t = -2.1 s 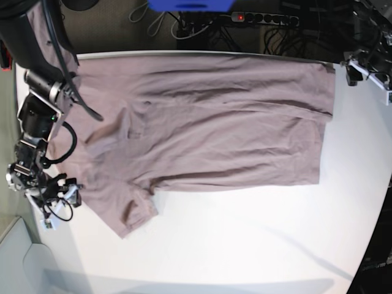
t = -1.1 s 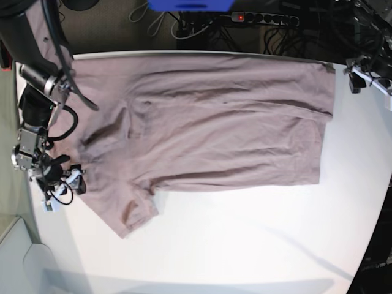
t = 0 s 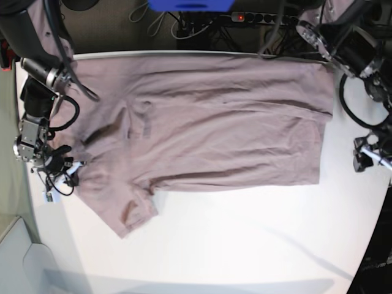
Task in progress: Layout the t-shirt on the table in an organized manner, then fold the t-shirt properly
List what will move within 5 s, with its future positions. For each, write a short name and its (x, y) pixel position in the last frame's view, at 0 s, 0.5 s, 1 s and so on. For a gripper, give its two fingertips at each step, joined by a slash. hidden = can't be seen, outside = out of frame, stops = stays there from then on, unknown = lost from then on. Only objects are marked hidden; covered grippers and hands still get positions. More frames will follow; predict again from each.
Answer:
mauve t-shirt: (183, 127) (183, 127) (183, 127) (182, 133) (179, 129) (179, 118) (176, 106) (172, 100) stops
robot's left gripper: (377, 166)/(354, 170) (319, 178)/(299, 180) (301, 178)/(300, 178) (314, 182)/(313, 182) (312, 179)/(311, 179) (314, 166)/(313, 166) (320, 135)/(319, 135) (316, 111)/(315, 111) (309, 101)/(308, 101) (320, 105)/(299, 103) (320, 105)/(299, 104)
robot's right gripper: (77, 183)/(76, 183) (77, 183)/(77, 183) (77, 183)/(77, 183) (69, 193)/(68, 193) (53, 183)/(52, 183) (44, 162)/(43, 162) (45, 122)/(44, 122) (44, 103)/(44, 103) (49, 93)/(48, 93) (45, 86)/(30, 86) (45, 113)/(29, 116)

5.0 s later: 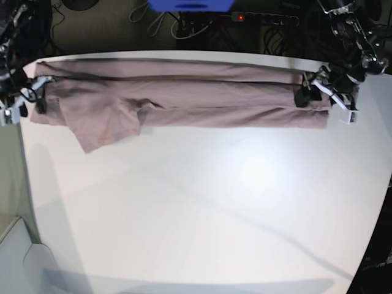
robot's left gripper: (320, 105)/(299, 104) (320, 105)/(298, 104) (320, 105)/(298, 104) (317, 105)/(296, 104) (317, 105)/(296, 104) (317, 105)/(296, 104) (318, 105)/(297, 104) (322, 105)/(294, 103) (334, 113)/(303, 109) (333, 110)/(303, 107) (318, 111)/(302, 109)
robot's right gripper: (45, 113)/(29, 116) (85, 146)/(66, 150) (90, 145)/(75, 146) (76, 139)/(75, 139) (53, 108)/(52, 108) (59, 95)/(58, 95) (63, 91)/(62, 91) (62, 91)/(61, 91) (62, 91)/(61, 91) (62, 94)/(61, 94) (62, 96)/(61, 96)

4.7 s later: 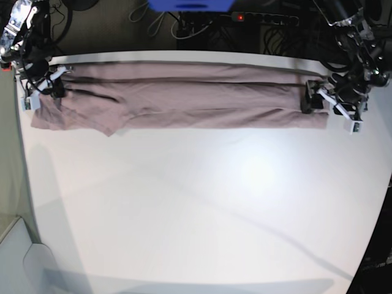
mauve t-shirt: (176, 96) (175, 97) (172, 97) (163, 98) (151, 99) (144, 99) (138, 99) (132, 99) (130, 100) stops
robot's left gripper: (332, 111)/(302, 108) (311, 109)/(306, 109) (304, 109)/(301, 109) (293, 128)/(291, 128) (233, 127)/(231, 129) (231, 123)/(229, 124) (195, 116)/(193, 117) (170, 132)/(167, 133) (152, 128)/(149, 129) (151, 126)/(148, 127) (145, 121)/(142, 122)

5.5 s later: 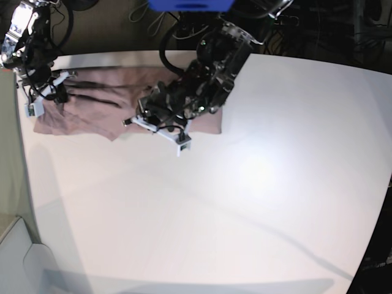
robot's left gripper: (144, 118)/(141, 119) (143, 126)/(139, 128) (154, 122)/(127, 131) (152, 143)/(151, 143) (219, 128)/(219, 128) (225, 122)/(219, 127) (227, 104)/(218, 112) (238, 108)/(229, 115) (244, 108)/(234, 115) (265, 116)/(256, 124) (260, 113)/(252, 122)
robot's right gripper: (66, 99)/(65, 99) (66, 99)/(65, 99) (66, 99)/(65, 99) (66, 100)/(65, 100) (64, 101)/(63, 101) (63, 101)/(63, 101) (63, 102)/(62, 102) (64, 101)/(51, 103) (45, 104)/(29, 105) (48, 109)/(32, 108) (48, 111)/(33, 111)

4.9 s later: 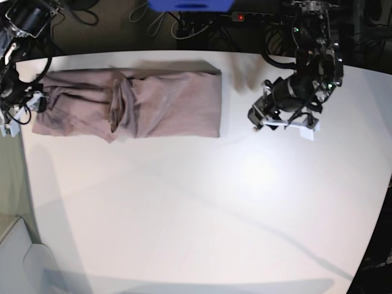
mauve t-shirt: (129, 104) (129, 104) (129, 104) (129, 104) (129, 104) (130, 106) (142, 105) (159, 108) (171, 109) (180, 109) (184, 109)
robot's left gripper: (262, 114)/(254, 122) (260, 112)/(251, 121) (260, 112)/(251, 121) (253, 103)/(253, 103) (226, 106)/(226, 106) (222, 105)/(222, 105) (222, 105)/(221, 105) (221, 103)/(221, 103) (224, 103)/(224, 103) (238, 104)/(238, 104) (258, 88)/(258, 88)
robot's right gripper: (45, 109)/(30, 109) (50, 111)/(36, 110) (47, 111)/(46, 111) (47, 111)/(46, 111) (46, 108)/(45, 108) (48, 117)/(46, 117) (81, 114)/(80, 114) (143, 128)/(141, 129) (187, 128)/(186, 130) (206, 115)/(205, 117) (207, 119)/(206, 120)

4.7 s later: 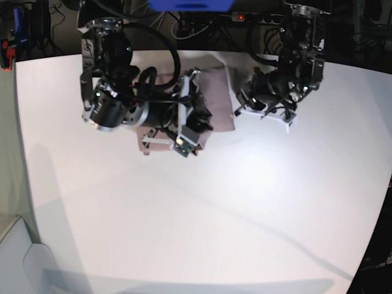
mauve t-shirt: (184, 109) (184, 109) (188, 108) (194, 107) (197, 107) (199, 107) (198, 106) stops
robot's left gripper: (244, 102)/(244, 102) (258, 90)/(258, 91) (233, 100)/(233, 100) (241, 101)/(240, 101) (244, 97)/(244, 97) (251, 98)/(251, 98) (261, 91)/(261, 91) (283, 89)/(283, 89) (294, 114)/(286, 131) (264, 103)/(255, 125) (254, 100)/(233, 113)
robot's right gripper: (207, 117)/(206, 119) (207, 118)/(206, 120) (220, 109)/(219, 111) (225, 113)/(224, 115) (222, 114)/(221, 116) (225, 112)/(224, 113) (234, 102)/(223, 120) (188, 130)/(174, 147) (151, 128)/(136, 142) (149, 121)/(134, 135) (146, 117)/(131, 132)

